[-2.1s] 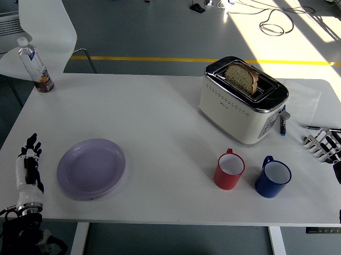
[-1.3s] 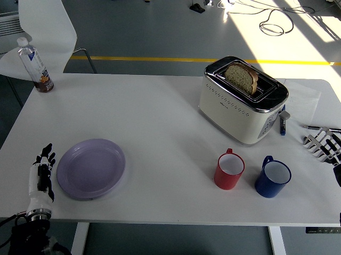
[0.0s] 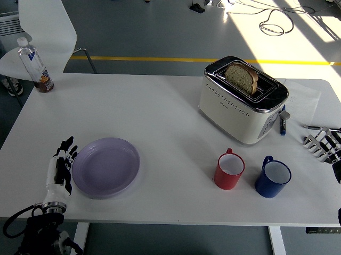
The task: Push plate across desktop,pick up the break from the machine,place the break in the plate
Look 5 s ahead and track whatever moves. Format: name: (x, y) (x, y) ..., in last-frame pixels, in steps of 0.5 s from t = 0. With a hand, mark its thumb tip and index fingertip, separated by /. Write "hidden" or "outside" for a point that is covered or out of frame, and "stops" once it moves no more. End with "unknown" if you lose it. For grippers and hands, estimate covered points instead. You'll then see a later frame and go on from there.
purple plate: (106, 167) (109, 167) (109, 167) (114, 168) (124, 169) (132, 171) (142, 174) (154, 179) (159, 183) (164, 186) (164, 186)
left robot hand: (64, 142)/(72, 137) (64, 143)/(72, 138) (63, 146)/(71, 141) (71, 147)/(81, 143) (82, 147)/(92, 142) (91, 145)/(102, 141) (100, 145)/(111, 142) (109, 146)/(121, 144) (113, 148)/(126, 146) (109, 148)/(122, 146) (78, 136)/(91, 132)

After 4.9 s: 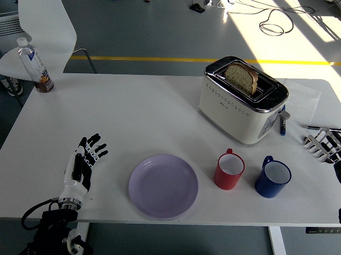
slice of bread: (240, 86) (240, 86) (240, 86) (240, 86) (240, 86) (240, 86) (240, 86) (239, 86) (238, 83) (252, 54) (244, 35)
left robot hand: (85, 138)/(97, 134) (50, 129)/(63, 123) (46, 128)/(61, 122) (46, 131)/(60, 125) (54, 135)/(67, 129) (54, 133)/(68, 127) (54, 132)/(68, 126) (53, 132)/(67, 126) (51, 132)/(65, 126) (50, 134)/(64, 129) (49, 134)/(63, 128)
right robot hand: (340, 140)/(334, 131) outside (267, 59)/(282, 31) (224, 73)/(234, 45) (222, 76)/(231, 51) (222, 76)/(233, 54) (226, 79)/(238, 59) (233, 78)/(239, 62) (236, 73)/(238, 60) (252, 39)/(255, 26) (246, 17)/(251, 8)

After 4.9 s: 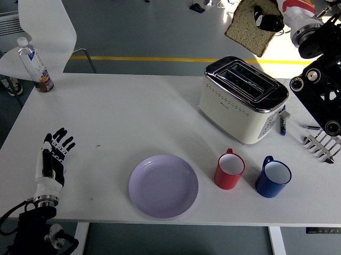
purple plate: (164, 186) (164, 186) (164, 186) (165, 187) (168, 190) (166, 196) stops
slice of bread: (255, 25) (199, 73) (172, 148) (171, 169) (172, 179) (168, 185) (166, 188) stops
right robot hand: (257, 7)/(262, 0) (203, 56)/(208, 41) (171, 132)/(175, 117) (169, 153)/(172, 138) (166, 166)/(167, 149) (158, 171)/(156, 143) (151, 160)/(149, 127) (168, 100)/(165, 70) (273, 20)/(267, 10) outside (340, 121)/(338, 105)

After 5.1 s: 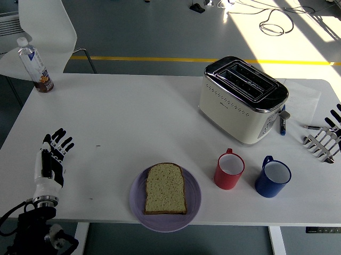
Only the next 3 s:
left robot hand: (48, 135)/(62, 129) (48, 132)/(62, 126) (47, 130)/(61, 124) (46, 124)/(61, 120) (51, 126)/(66, 123) (54, 129)/(69, 126) (55, 130)/(70, 127)
right robot hand: (340, 121)/(338, 105) (340, 132)/(338, 120) (340, 137)/(339, 126) (340, 138)/(339, 127) (340, 138)/(339, 127) (340, 142)/(339, 135) (340, 143)/(340, 135)

